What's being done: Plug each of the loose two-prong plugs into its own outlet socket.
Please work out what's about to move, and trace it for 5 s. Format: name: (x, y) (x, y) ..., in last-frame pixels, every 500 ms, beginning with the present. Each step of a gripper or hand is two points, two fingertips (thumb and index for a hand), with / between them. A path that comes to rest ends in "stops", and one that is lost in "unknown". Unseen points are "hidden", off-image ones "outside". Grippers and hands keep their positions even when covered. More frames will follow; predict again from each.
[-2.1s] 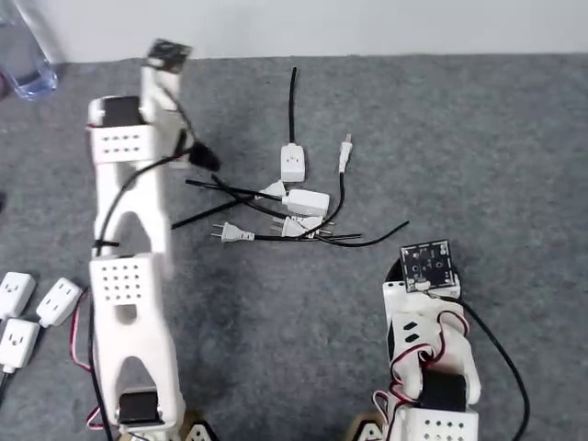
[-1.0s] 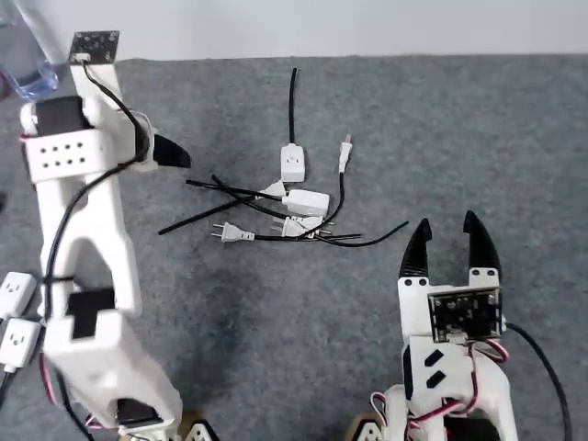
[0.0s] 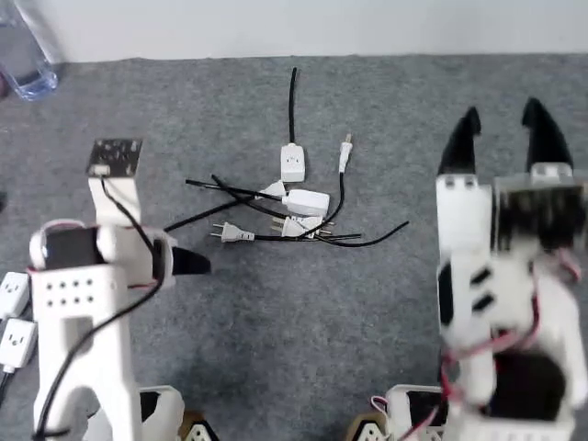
left gripper: (121, 273)/(210, 269) (118, 272)/(202, 270) (115, 271)/(193, 270) (119, 263)/(190, 259) (129, 266)/(200, 264) stops
right gripper: (473, 107)/(532, 97) (415, 130)/(461, 114) (356, 153)/(391, 130) (347, 161)/(379, 138) (343, 163)/(373, 142) (334, 193)/(360, 170) (328, 202)/(348, 173) (325, 209)/(339, 176) (323, 217)/(332, 181) (320, 222)/(324, 184) (314, 219)/(318, 185)

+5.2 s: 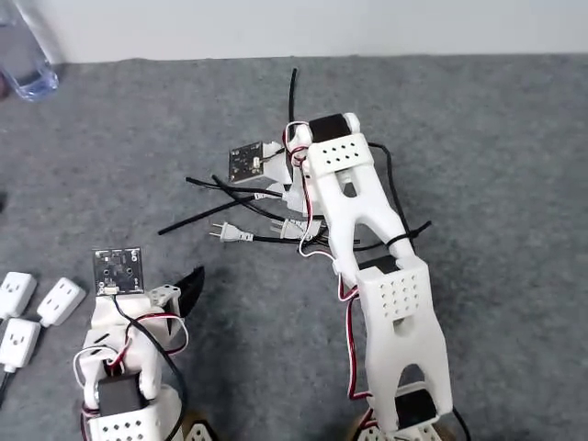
white outlet socket with black cord: (288, 198) (288, 198) (286, 195) (284, 191) (293, 158) (269, 176) (214, 233) (162, 286) (167, 317) (167, 311) (167, 311)
left gripper: (132, 267)/(203, 267) (132, 267)/(203, 267) (132, 267)/(203, 267) (132, 267)/(203, 267) (132, 267)/(203, 267) (130, 267)/(201, 267) (96, 288)/(160, 276) (41, 322)/(95, 292) (44, 311)/(97, 282) (147, 280)/(204, 308) (179, 281)/(231, 329)
right gripper: (312, 219)/(315, 186) (310, 215)/(313, 189) (309, 210)/(311, 187) (307, 205)/(310, 182) (317, 175)/(322, 152) (300, 196)/(304, 170) (246, 249)/(246, 223) (191, 297)/(186, 274) (188, 303)/(180, 266) (308, 234)/(335, 198) (379, 253)/(409, 228)

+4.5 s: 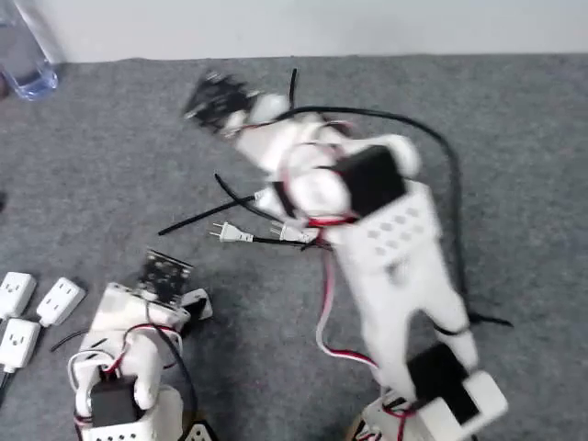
white outlet socket with black cord: (167, 311) (167, 311) (167, 311) (167, 312) (167, 312) (158, 304) (118, 295) (79, 300) (81, 323) (93, 345) (92, 345)
left gripper: (147, 280)/(204, 308) (179, 281)/(231, 329) (172, 280)/(218, 325) (165, 279)/(205, 322) (158, 278)/(193, 318) (164, 281)/(189, 309) (130, 274)/(148, 295) (85, 280)/(103, 302) (74, 271)/(103, 295) (125, 193)/(188, 202) (193, 163)/(263, 161)
right gripper: (308, 234)/(335, 198) (379, 253)/(409, 228) (380, 259)/(412, 240) (381, 265)/(416, 252) (382, 271)/(419, 265) stops

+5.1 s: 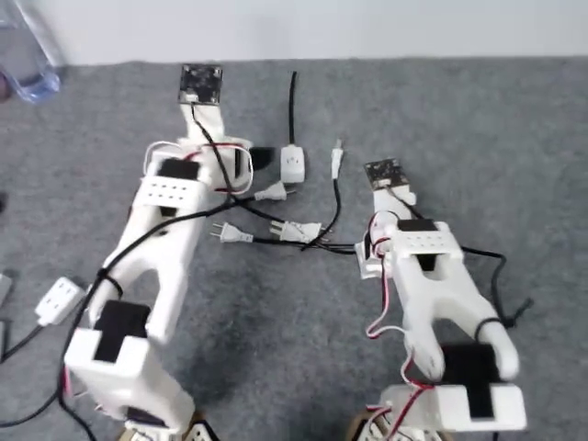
white two-prong plug with black cord: (336, 188) (336, 188) (336, 188) (336, 188) (336, 188) (336, 188) (336, 188) (336, 188) (336, 188) (350, 186) (361, 185)
left gripper: (204, 161)/(274, 157) (204, 154)/(267, 156) (204, 148)/(260, 155) (196, 146)/(251, 154) (186, 145)/(243, 149) (178, 140)/(238, 138) (175, 137)/(236, 131) (159, 150)/(220, 141) (146, 155)/(205, 140) (127, 164)/(183, 145) (119, 173)/(175, 153)
right gripper: (379, 272)/(416, 265) (379, 272)/(416, 265) (379, 272)/(416, 265) (384, 253)/(421, 246) (379, 221)/(415, 212) (359, 189)/(390, 173) (338, 165)/(365, 144) (331, 175)/(357, 153) (331, 178)/(356, 156) (361, 176)/(388, 157) (384, 175)/(412, 158)
hand on the left: outside outside (257, 439)/(241, 433) (232, 439)/(228, 434) (203, 439)/(214, 433) (195, 439)/(208, 426) (186, 439)/(200, 426) outside outside outside outside
hand on the right: outside outside outside outside outside outside (356, 439)/(335, 425) (353, 439)/(335, 429) (355, 439)/(338, 429) (425, 439)/(407, 432) (467, 439)/(447, 434)

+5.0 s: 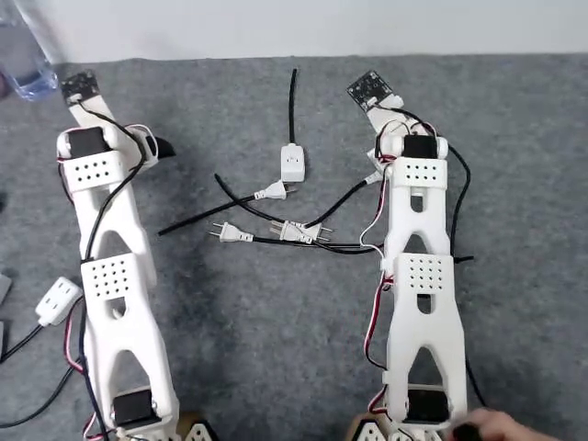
white outlet socket with black cord: (292, 147) (292, 147) (271, 149) stops
left gripper: (119, 173)/(175, 153) (129, 173)/(186, 160) (130, 175)/(187, 162) (140, 175)/(198, 165) (151, 175)/(209, 168) (193, 167)/(250, 176) (200, 156)/(255, 168) (200, 156)/(254, 168) (178, 153)/(238, 154) (147, 152)/(211, 140) (138, 171)/(200, 156)
right gripper: (384, 175)/(412, 158) (354, 179)/(380, 158) (308, 191)/(324, 168) (323, 182)/(341, 159) (338, 173)/(358, 150) (373, 165)/(395, 142) (424, 167)/(453, 148) (425, 174)/(454, 157) (423, 172)/(455, 157) (394, 175)/(428, 161) (371, 182)/(404, 168)
hand on the right: (467, 439)/(447, 434) (390, 439)/(371, 429) (363, 439)/(345, 429) (402, 439)/(380, 422) (441, 439)/(415, 415) outside outside outside outside outside outside

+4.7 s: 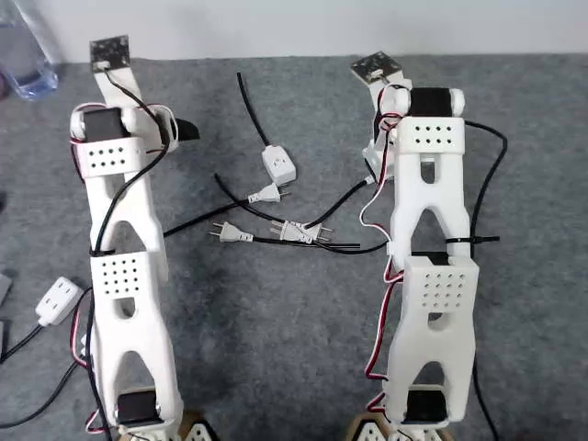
white two-prong plug with black cord: (361, 185) (361, 185) (361, 185) (361, 185) (360, 185) (368, 193) (422, 203) (505, 232) (554, 270) (537, 287) (537, 287)
left gripper: (136, 152)/(199, 137) (139, 183)/(200, 169) (142, 213)/(201, 200) (141, 219)/(198, 205) (141, 219)/(198, 204) (141, 219)/(198, 204) (141, 219)/(198, 204) (141, 219)/(198, 204) (139, 217)/(196, 202) (129, 210)/(186, 191) (112, 208)/(164, 180)
right gripper: (376, 178)/(409, 165) (367, 184)/(400, 169) (358, 189)/(391, 173) (354, 186)/(390, 175) (359, 185)/(382, 178) (369, 191)/(388, 184) (414, 202)/(432, 197) (494, 227)/(513, 227) (540, 231)/(563, 235) (472, 185)/(502, 181) (374, 191)/(398, 167)

